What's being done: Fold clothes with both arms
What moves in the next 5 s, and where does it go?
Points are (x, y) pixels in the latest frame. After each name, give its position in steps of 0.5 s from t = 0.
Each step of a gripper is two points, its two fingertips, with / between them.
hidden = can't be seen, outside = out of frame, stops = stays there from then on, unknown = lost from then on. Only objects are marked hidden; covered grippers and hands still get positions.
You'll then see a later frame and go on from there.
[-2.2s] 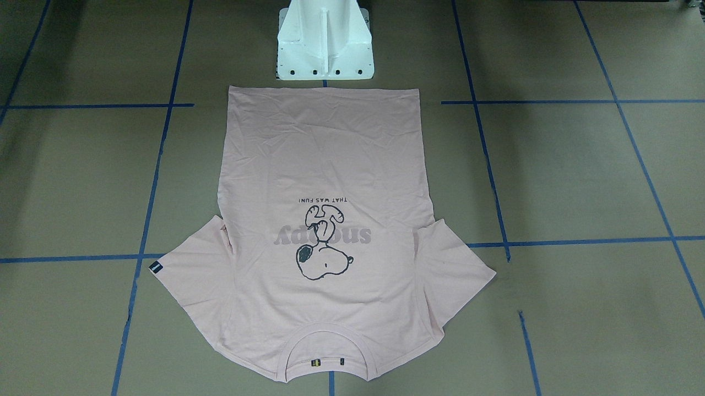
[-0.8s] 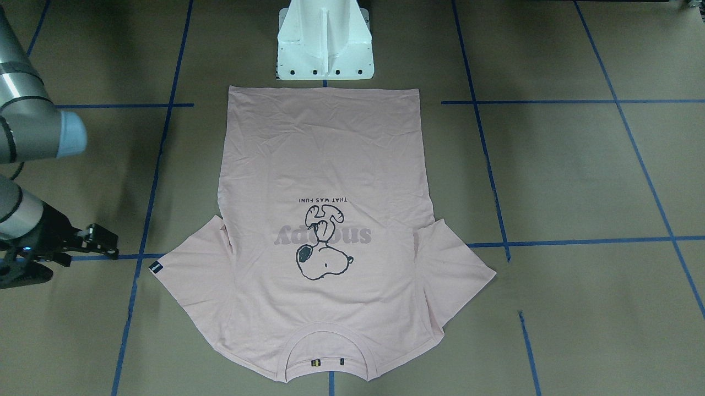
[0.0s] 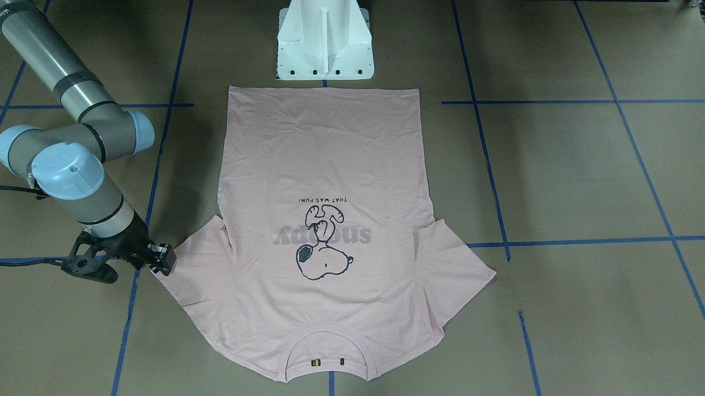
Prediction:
robot's left gripper: outside outside outside outside outside/(687, 164) (573, 227)/(536, 217) (512, 275)/(474, 271) (505, 280)/(472, 278) (494, 282)/(477, 280) (454, 267)/(453, 267) (391, 282)/(390, 283)
robot's right gripper: (169, 276)/(142, 271) (163, 274)/(159, 273) (198, 275)/(197, 275) (264, 292)/(263, 292) (300, 293)/(274, 289) (241, 303)/(197, 299) (184, 298)/(140, 297) (185, 297)/(140, 295) (187, 296)/(143, 294) stops

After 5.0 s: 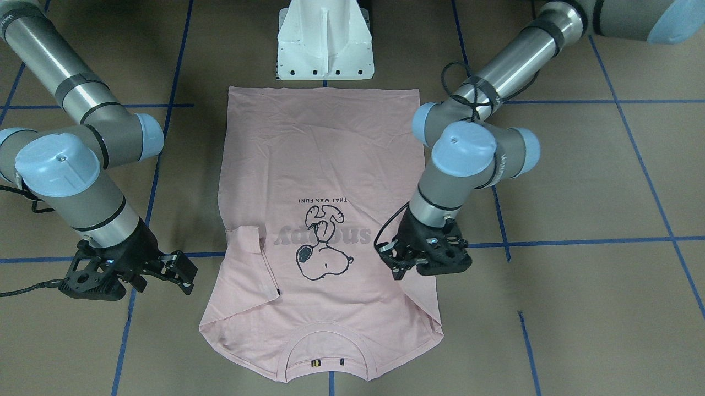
robot's left gripper: (395, 278)/(395, 278) (377, 292)/(367, 293) (398, 214)/(359, 209) (414, 201)/(377, 194) (421, 213)/(384, 206) (419, 215)/(382, 209) (418, 215)/(381, 208) (419, 215)/(381, 208) (419, 214)/(381, 208) (420, 211)/(383, 205) (419, 208)/(383, 203)
robot's right gripper: (191, 294)/(146, 292) (192, 293)/(148, 291) (232, 256)/(193, 253) (254, 143)/(223, 136) (247, 104)/(222, 94) (245, 101)/(222, 90) (242, 101)/(224, 91) (239, 97)/(226, 90) (235, 95)/(228, 91) stops

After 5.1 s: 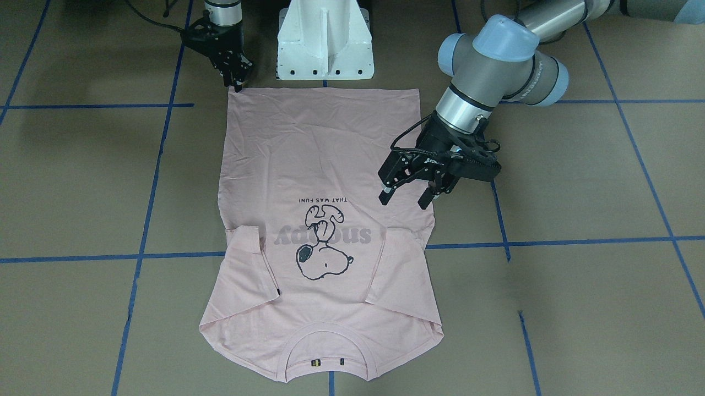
robot's left gripper: (419, 208)/(382, 203) (418, 208)/(382, 203) (418, 208)/(382, 203) (418, 207)/(382, 202) (411, 170)/(379, 164) (408, 115)/(380, 116) (424, 93)/(398, 100) (431, 90)/(408, 98) (428, 93)/(409, 100) stops
robot's right gripper: (236, 94)/(230, 91) (244, 97)/(221, 85) (241, 100)/(222, 89) (233, 96)/(232, 96) (234, 94)/(234, 94) (235, 91)/(235, 91) (238, 85)/(237, 85) (247, 81)/(247, 81) stops

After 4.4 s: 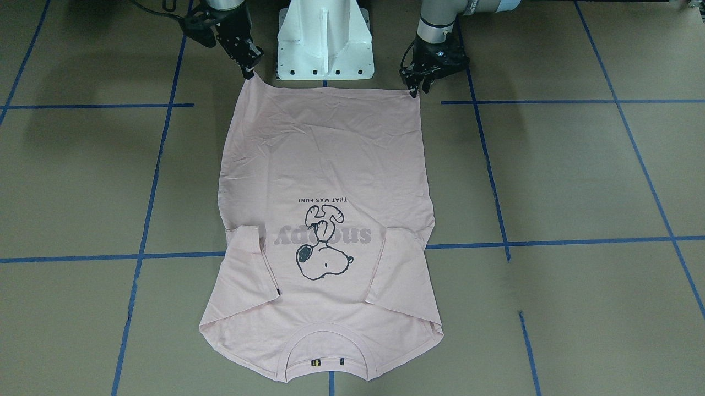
pink Snoopy T-shirt: (324, 232) (324, 232) (324, 232) (324, 232) (324, 230) (324, 235) (323, 256) (322, 276) (322, 282) stops
robot's left gripper: (424, 94)/(412, 99) (423, 93)/(412, 97) (422, 93)/(411, 97) (416, 93)/(411, 95) (408, 81)/(408, 81) (410, 77)/(410, 77) (406, 146)/(406, 146) (432, 238)/(432, 238) (448, 283)/(448, 283) (460, 293)/(460, 293) (462, 297)/(460, 298)
robot's right gripper: (250, 80)/(249, 80) (249, 80)/(249, 80) (249, 81)/(249, 80) (249, 80)/(249, 80) (249, 77)/(249, 77) (244, 80)/(244, 80) (227, 154)/(227, 154) (181, 269)/(180, 269) (180, 327)/(179, 327) (191, 335)/(191, 335) (196, 334)/(195, 334)

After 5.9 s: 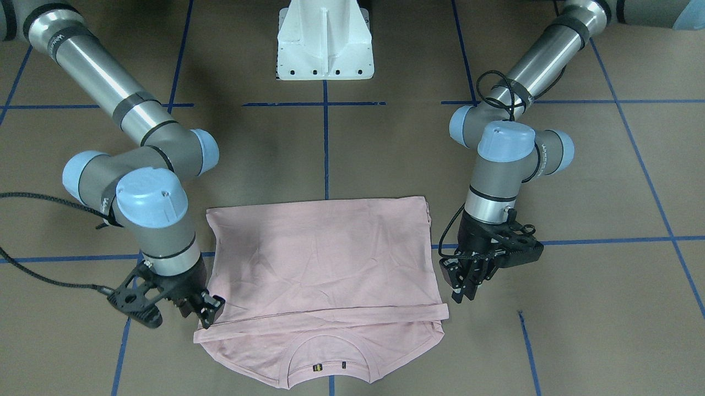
pink Snoopy T-shirt: (323, 287) (323, 287) (323, 287) (323, 287) (323, 287) (322, 286) (307, 256) (277, 196) (256, 154) stops
robot's left gripper: (468, 300)/(456, 303) (465, 298)/(453, 301) (463, 297)/(450, 300) (462, 296)/(449, 299) (463, 296)/(450, 299) (463, 296)/(450, 299) (459, 295)/(446, 297) (427, 267)/(413, 268) (390, 225)/(376, 224) (387, 176)/(373, 176) (378, 151)/(360, 154)
robot's right gripper: (211, 327)/(191, 317) (217, 258)/(194, 247) (219, 245)/(197, 235) (222, 227)/(201, 217) (221, 224)/(206, 217) (216, 220)/(215, 220) (203, 192)/(203, 192) (208, 92)/(207, 92) (228, 42)/(224, 41) (224, 75)/(198, 69) (187, 125)/(161, 115)

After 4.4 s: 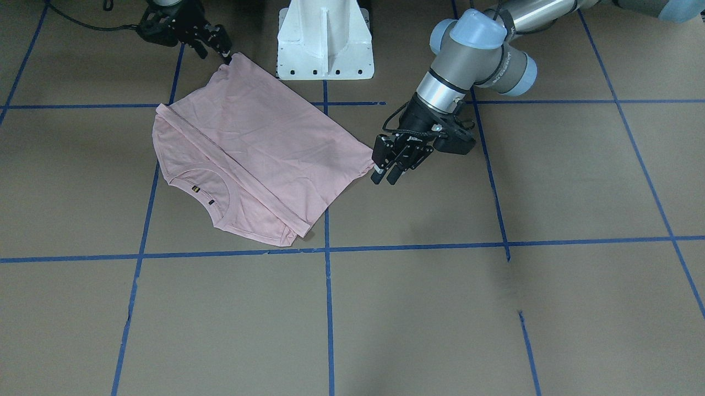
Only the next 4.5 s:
pink Snoopy T-shirt: (256, 155) (256, 155) (256, 155) (256, 155) (256, 156) (256, 157) (275, 176) (310, 210) (323, 226) (336, 243)
robot's left gripper: (388, 184)/(374, 183) (380, 154)/(362, 157) (376, 148)/(358, 152) (379, 153)/(361, 157) (376, 155)/(359, 158) (368, 160)/(364, 161) (382, 184)/(382, 184) (402, 283)/(402, 283) (429, 335)/(417, 338) (433, 297)/(414, 298)
robot's right gripper: (227, 67)/(206, 62) (190, 117)/(164, 108) (187, 141)/(161, 131) (192, 149)/(166, 138) (193, 149)/(168, 138) (194, 149)/(168, 138) (206, 148)/(181, 138) (217, 145)/(192, 137) (232, 147)/(206, 140) (283, 160)/(258, 148)

